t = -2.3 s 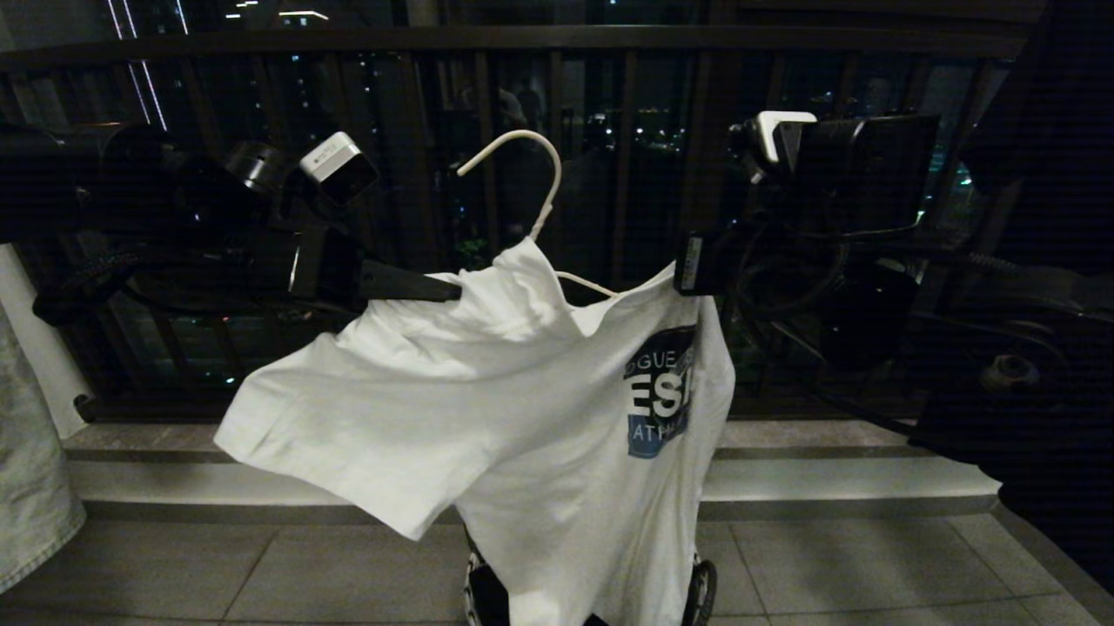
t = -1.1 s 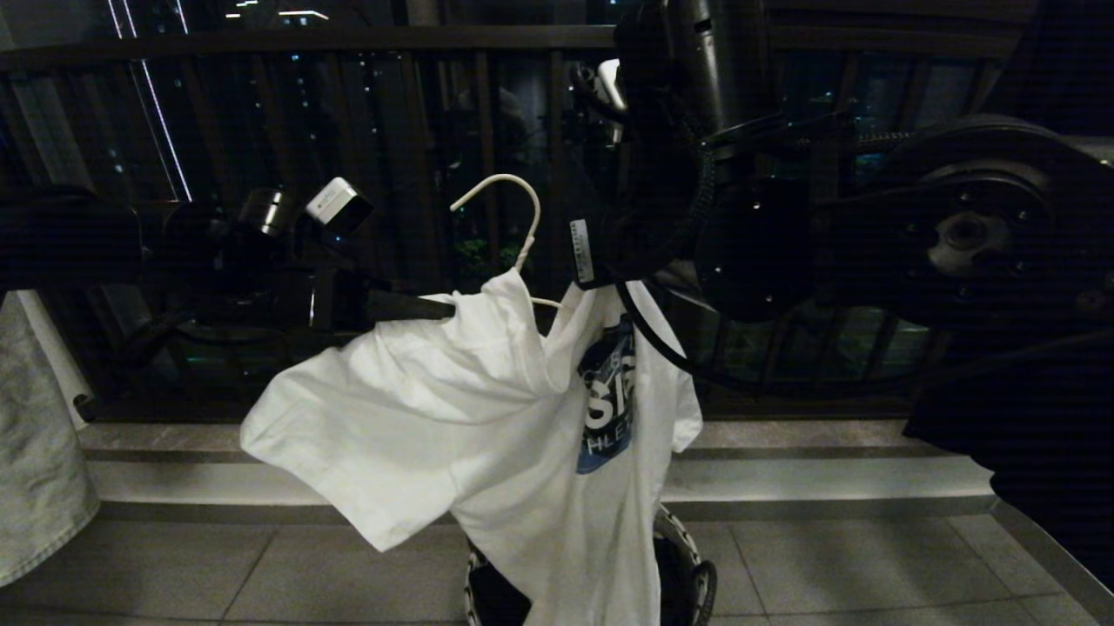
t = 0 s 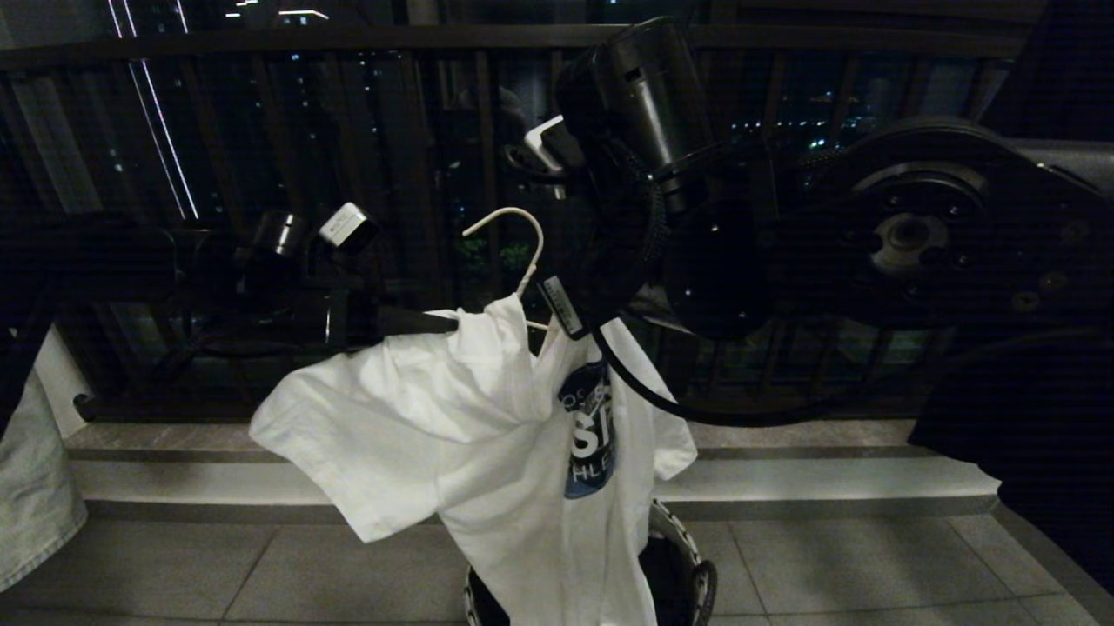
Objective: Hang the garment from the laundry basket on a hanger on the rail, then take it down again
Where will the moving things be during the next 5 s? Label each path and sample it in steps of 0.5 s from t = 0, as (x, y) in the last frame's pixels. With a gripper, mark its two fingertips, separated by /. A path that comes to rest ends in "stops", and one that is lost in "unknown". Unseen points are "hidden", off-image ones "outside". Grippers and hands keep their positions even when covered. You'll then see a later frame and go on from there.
white printed T-shirt: (500, 463) (497, 457) (493, 452) (474, 464) (466, 472) (476, 470) (495, 457) (501, 467) (506, 478) (512, 484) (517, 497)
white wire hanger: (496, 358) (493, 354) (490, 349) (447, 419) (419, 471) (428, 466) (453, 446) (466, 445) (493, 455) (500, 467) (505, 479)
robot's left gripper: (456, 321)/(454, 321) (454, 310)/(452, 310) (447, 300)/(445, 300) (441, 292)/(439, 292) (442, 293)/(440, 294) (447, 295)/(445, 295) (468, 271)/(466, 271) (481, 284)/(479, 284) (496, 301)/(495, 301) (501, 312)/(500, 312) (514, 344)/(515, 344)
robot's right gripper: (587, 269)/(589, 268) (572, 271)/(574, 271) (534, 296)/(537, 295) (496, 301)/(498, 301) (519, 296)/(521, 296) (550, 291)/(551, 292) (602, 264)/(603, 264) (615, 313)/(616, 314) (614, 346)/(616, 346) (612, 363)/(614, 363) (615, 410)/(616, 410)

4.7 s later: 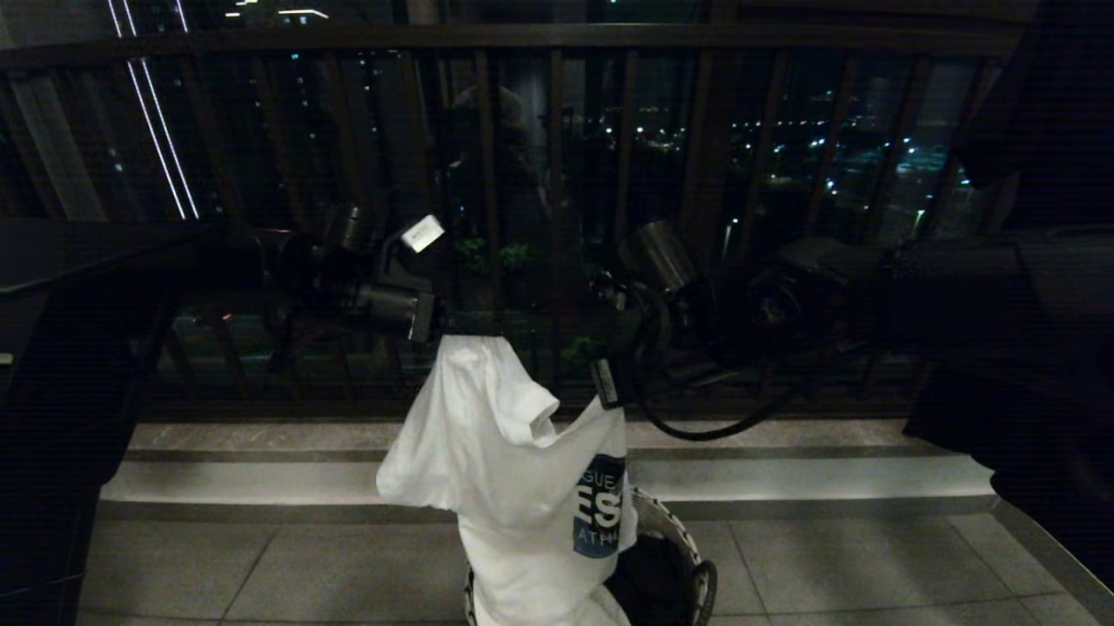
white printed T-shirt: (517, 490) (517, 503) (513, 513) stops
white wire hanger: (505, 473) (505, 484) (510, 496) stops
robot's left gripper: (509, 328)/(509, 328) (513, 353)/(514, 354) (511, 365)/(512, 366) (510, 371)/(511, 372) (510, 371)/(511, 373) (510, 372)/(511, 373) (510, 370)/(510, 371) (507, 366)/(507, 368) stops
robot's right gripper: (616, 386)/(618, 385) (617, 423)/(619, 422) (614, 486)/(645, 466) (609, 508)/(665, 467) (620, 490)/(642, 475) (612, 491)/(624, 483) (581, 489)/(629, 457) (567, 484)/(628, 447) (576, 475)/(640, 436) (571, 466)/(637, 428) (586, 456)/(617, 438)

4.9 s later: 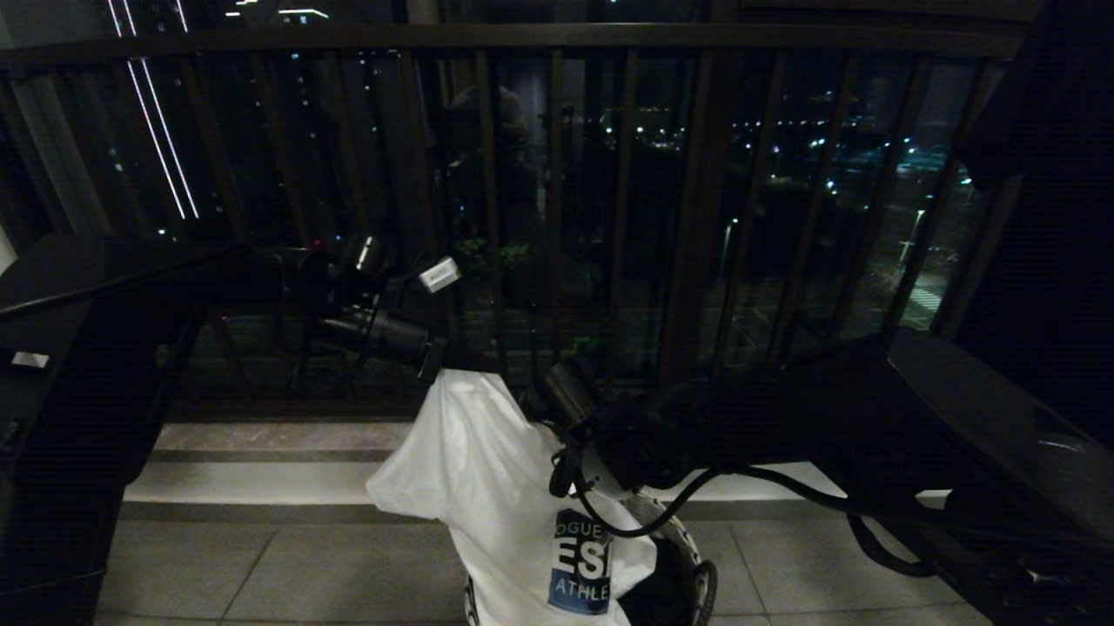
white printed T-shirt: (510, 510) (514, 508) (520, 502) (520, 499) (520, 499) (533, 502) (547, 503) (551, 492) (549, 474) (552, 474) (542, 476)
white wire hanger: (515, 494) (521, 488) (535, 466) (549, 443) (567, 426) (575, 422) (580, 416) (587, 390) (596, 351) (599, 346) (589, 345)
robot's left gripper: (502, 363)/(503, 364) (502, 359)/(502, 361) (491, 343)/(492, 344) (489, 343)/(490, 344) (493, 343)/(494, 345) (488, 338)/(496, 350) (473, 316)/(481, 330) (459, 291)/(460, 291) (414, 347)/(414, 347) (381, 309)/(383, 311) (373, 276)/(383, 317)
robot's right gripper: (581, 458)/(622, 435) (601, 445)/(604, 444) (618, 415)/(621, 414) (638, 383)/(641, 382) (647, 367)/(650, 366) (648, 364)/(651, 363) (651, 363)/(654, 362) (664, 318)/(667, 316) (688, 246)/(692, 244) (684, 226)/(688, 223) (675, 222)/(679, 219)

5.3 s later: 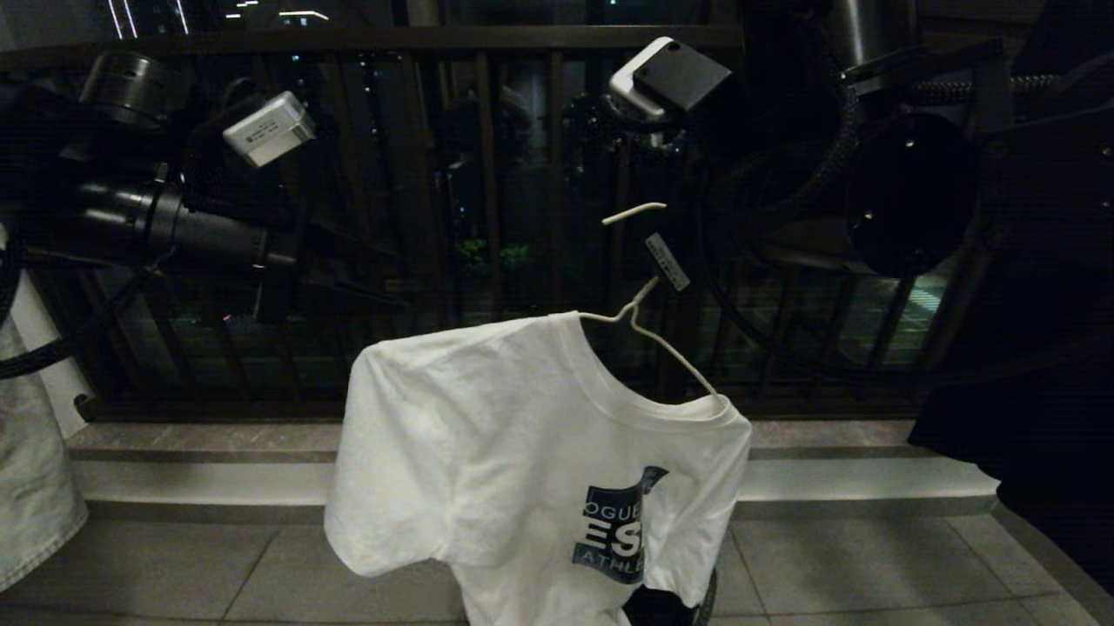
white printed T-shirt: (533, 476) (520, 476) (523, 477) (537, 479) (534, 476) (527, 472) (522, 469) (518, 465) (502, 456) (486, 447) (475, 446)
white wire hanger: (581, 343) (573, 340) (574, 340) (581, 344) (577, 341) (570, 336) (566, 330) (560, 321) (529, 284) (498, 247) (482, 241)
robot's left gripper: (406, 259)/(412, 305) (461, 279)/(462, 327) (490, 317)/(498, 369) (498, 335)/(507, 377) (502, 352)/(503, 356) (500, 351)/(501, 355) (499, 345)/(500, 350) (491, 341)/(493, 344) (471, 325)/(472, 328) (401, 306)/(400, 308) (377, 312)/(375, 314)
robot's right gripper: (666, 218)/(670, 216) (660, 216)/(664, 213) (658, 215)/(662, 212) (656, 215)/(660, 213) (654, 219)/(657, 216) (652, 221)/(656, 219) (633, 239)/(676, 204) (650, 229)/(733, 170) (758, 231)/(811, 204) (806, 255)/(809, 254) (755, 282)/(756, 282)

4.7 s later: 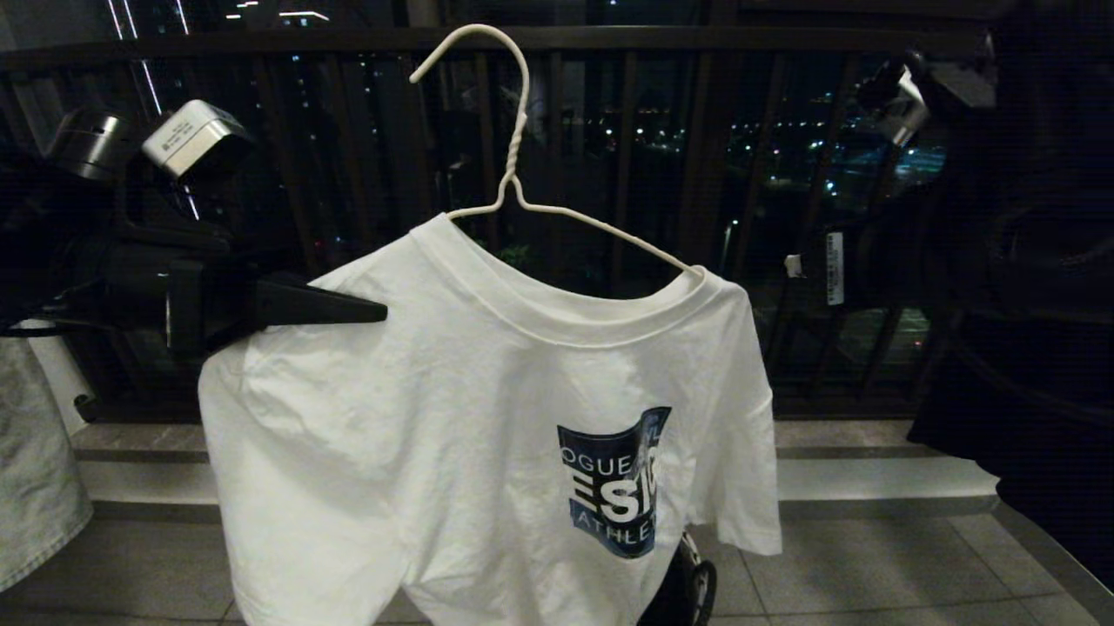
white printed T-shirt: (480, 443) (474, 447) (476, 451) (473, 446) (467, 438) (453, 432) (446, 428) (443, 426) (440, 424) (448, 428) (463, 435)
white wire hanger: (487, 235) (481, 244) (485, 248) (481, 239) (470, 224) (457, 215) (449, 209) (446, 207) (444, 205) (454, 214) (473, 231)
robot's left gripper: (382, 303)/(380, 305) (377, 311)/(375, 313) (381, 314)/(378, 316) (377, 310)/(375, 312) (368, 299)/(366, 301) (355, 289)/(352, 291) (346, 284)/(343, 285) (342, 281)/(339, 283) (341, 280)/(338, 282) (354, 285)/(351, 286) (379, 300)/(376, 301)
robot's right gripper: (797, 264)/(799, 264) (759, 281)/(761, 281) (772, 279)/(774, 279) (719, 280)/(736, 283) (655, 266)/(730, 279) (661, 274)/(761, 287) (647, 261)/(755, 274) (656, 272)/(744, 280) (697, 276)/(700, 276) (697, 268)/(699, 268) (666, 264)/(668, 264)

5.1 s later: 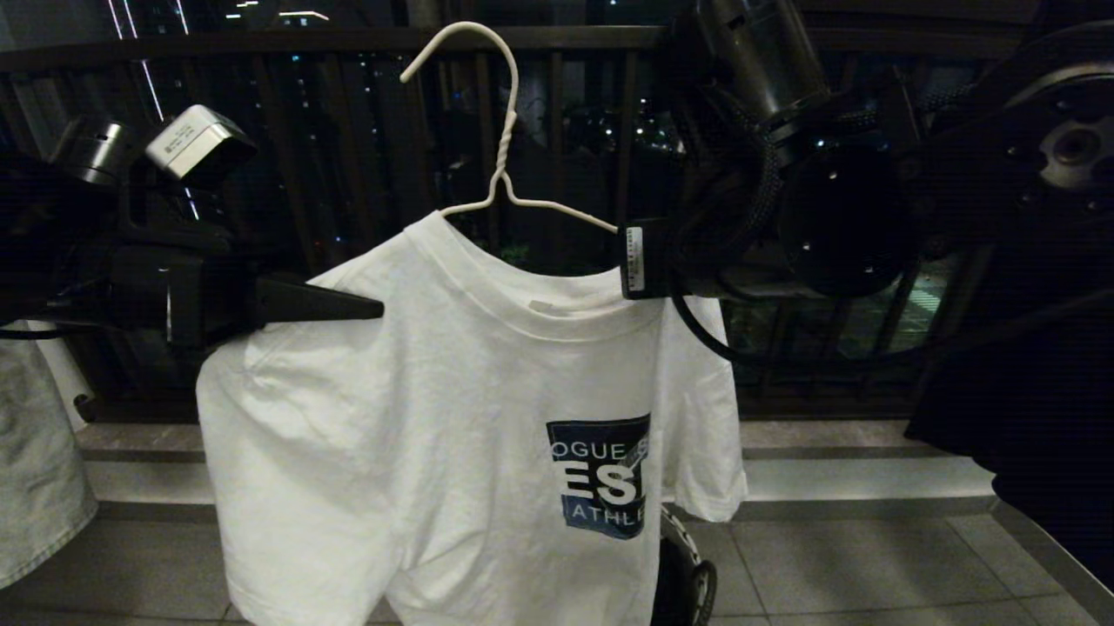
white printed T-shirt: (465, 436) (473, 438) (490, 430) (507, 421) (525, 413) (549, 406) (570, 399) (580, 392) (589, 385) (591, 389) (592, 395)
white wire hanger: (475, 235) (500, 253) (515, 246) (530, 238) (546, 232) (567, 236) (585, 236) (587, 206) (590, 177) (595, 187) (597, 203)
robot's left gripper: (382, 302)/(379, 303) (393, 307)/(391, 308) (413, 316)/(411, 318) (418, 311)/(415, 312) (442, 268)/(440, 269) (475, 240)/(476, 241) (496, 244)/(497, 245) (506, 227)/(507, 228) (512, 235)/(513, 236) (520, 252)/(521, 253) (520, 252)/(520, 253)
robot's right gripper: (659, 263)/(661, 263) (603, 264)/(605, 264) (556, 230)/(559, 230) (553, 217)/(555, 217) (571, 207)/(573, 207) (590, 186)/(592, 186) (591, 190)/(593, 190) (575, 204)/(577, 203) (557, 194)/(559, 194) (563, 161)/(565, 160) (543, 166)/(579, 162)

